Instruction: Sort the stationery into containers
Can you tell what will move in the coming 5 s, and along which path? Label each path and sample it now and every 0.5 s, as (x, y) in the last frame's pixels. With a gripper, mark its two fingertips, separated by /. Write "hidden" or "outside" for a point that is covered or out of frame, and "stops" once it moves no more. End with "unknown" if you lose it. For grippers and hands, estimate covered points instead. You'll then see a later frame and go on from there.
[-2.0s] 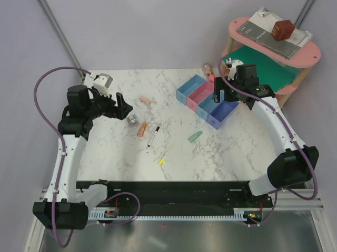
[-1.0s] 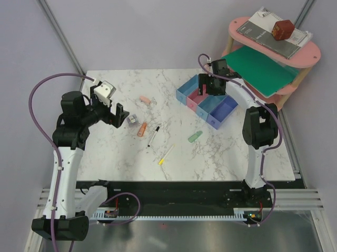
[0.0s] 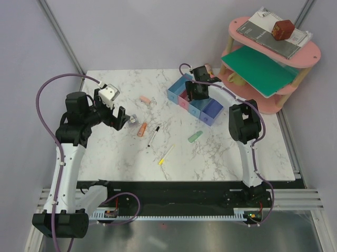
blue and pink four-compartment organizer: (195, 99) (181, 96) (173, 97) (169, 99) stops
robot's left gripper: (114, 105)/(129, 116) (114, 108)/(129, 120) (115, 113)/(130, 125) (116, 116)/(130, 128) (117, 116)/(131, 128) (117, 116)/(131, 127) (116, 114)/(131, 125) (116, 113)/(131, 124) stops
robot's right gripper: (189, 100)/(199, 99) (176, 97)/(187, 93) (165, 99)/(175, 93) (163, 101)/(174, 94) (177, 87)/(190, 77) (196, 80)/(209, 73) (205, 77)/(217, 71) (205, 81)/(217, 76) (204, 82)/(215, 77) (206, 80)/(213, 78) (209, 88)/(216, 86)

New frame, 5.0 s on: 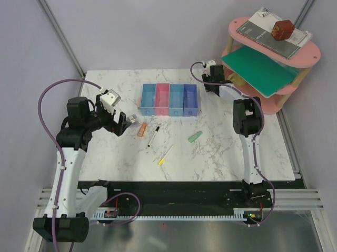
clear pen tube with pink cap: (209, 73) hidden hidden (201, 122) (186, 123) (182, 126) (178, 127) (176, 126) (175, 125) (177, 111) (176, 98)
robot's left gripper: (116, 111)/(131, 122) (116, 111)/(131, 124) (119, 112)/(132, 126) (146, 117)/(153, 130) (159, 119)/(165, 135) (162, 121)/(165, 139) (169, 117)/(171, 135) (174, 122)/(174, 134) (174, 121)/(175, 133) (170, 110)/(175, 121) (168, 97)/(175, 108)
robot's right gripper: (208, 87)/(215, 85) (216, 92)/(224, 90) (222, 110)/(229, 106) (211, 129)/(215, 122) (198, 128)/(200, 120) (195, 131)/(195, 122) (191, 131)/(190, 123) (187, 130)/(187, 121) (184, 129)/(184, 117) (188, 108)/(192, 98) (186, 87)/(184, 84)

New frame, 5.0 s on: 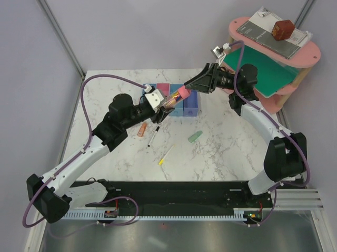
clear pen tube with pink cap: (176, 98) (174, 94) (174, 93) (174, 91) (173, 91) (173, 90) (181, 88) (191, 85) (191, 89) stops
robot's left gripper: (168, 97)/(175, 108) (167, 94)/(174, 104) (167, 93)/(174, 103) (167, 92)/(174, 103) (165, 91)/(175, 105) (164, 95)/(175, 115) (155, 98)/(166, 117) (137, 88)/(151, 103) (132, 90)/(146, 104) (131, 93)/(145, 107) (131, 96)/(145, 110)
robot's right gripper: (186, 87)/(184, 84) (187, 89)/(185, 87) (184, 90)/(183, 88) (182, 89)/(181, 87) (181, 88)/(180, 86) (179, 86)/(181, 84) (187, 89)/(192, 86) (192, 82)/(198, 78) (190, 86)/(196, 83) stops

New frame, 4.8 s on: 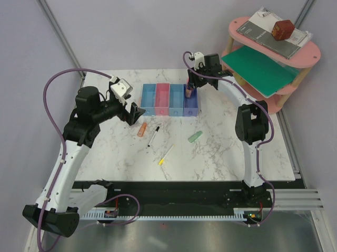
small clear jar of clips: (133, 120) (133, 120) (133, 120) (133, 120) hidden (133, 120) (133, 120) (133, 120) (133, 120) (133, 110) (151, 112)
robot's left gripper: (131, 96)/(145, 110) (131, 96)/(144, 110) (129, 99)/(143, 112) (129, 112)/(140, 125) (130, 121)/(142, 131) (128, 115)/(137, 129) (127, 112)/(133, 126) (131, 116)/(134, 127) (132, 117)/(134, 127) (132, 103)/(135, 115) (150, 109)/(152, 123)
robot's right gripper: (188, 85)/(194, 82) (187, 88)/(195, 83) (192, 77)/(202, 71) (200, 122)/(209, 117) (194, 138)/(203, 135) (192, 140)/(201, 137) (193, 138)/(202, 135) (193, 138)/(202, 134) (192, 135)/(201, 131) (180, 114)/(185, 109) (167, 110)/(168, 107)

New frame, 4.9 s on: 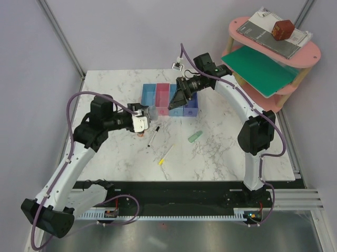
small clear jar of clips: (151, 112) (154, 110) (156, 109) (156, 109) (156, 109) (156, 108) (157, 107) (166, 95) hidden hidden hidden
robot's left gripper: (148, 107)/(150, 121) (152, 106)/(154, 119) (155, 105)/(157, 118) (156, 105)/(158, 118) (154, 105)/(157, 118) (154, 104)/(157, 117) (154, 104)/(157, 116) (146, 112)/(151, 129) (141, 118)/(146, 135) (136, 123)/(143, 139) (135, 123)/(142, 139)
robot's right gripper: (169, 108)/(170, 105) (163, 114)/(163, 110) (158, 117)/(159, 112) (157, 114)/(158, 110) (159, 111)/(161, 107) (159, 112)/(161, 108) (158, 112)/(160, 109) (167, 100)/(172, 96) (175, 94)/(181, 86) (176, 95)/(183, 87) (176, 98)/(182, 89)

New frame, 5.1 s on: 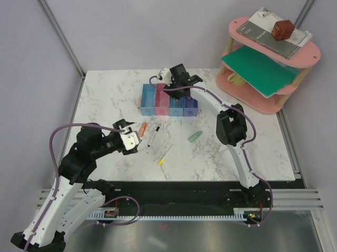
robot's left gripper: (135, 123)/(142, 139) (134, 123)/(141, 140) (137, 130)/(143, 144) (126, 105)/(137, 114) (126, 86)/(138, 91) (130, 95)/(140, 99) (132, 95)/(142, 99) (138, 101)/(146, 104) (140, 104)/(144, 106) (140, 94)/(143, 97) (176, 88)/(178, 93)
robot's right gripper: (176, 98)/(182, 88) (175, 95)/(182, 85) (175, 101)/(185, 87) (191, 110)/(202, 96) (194, 107)/(206, 93) (196, 104)/(209, 92) (197, 103)/(210, 91) (197, 101)/(211, 90) (198, 101)/(211, 90) (202, 100)/(217, 90) (197, 130)/(207, 124)

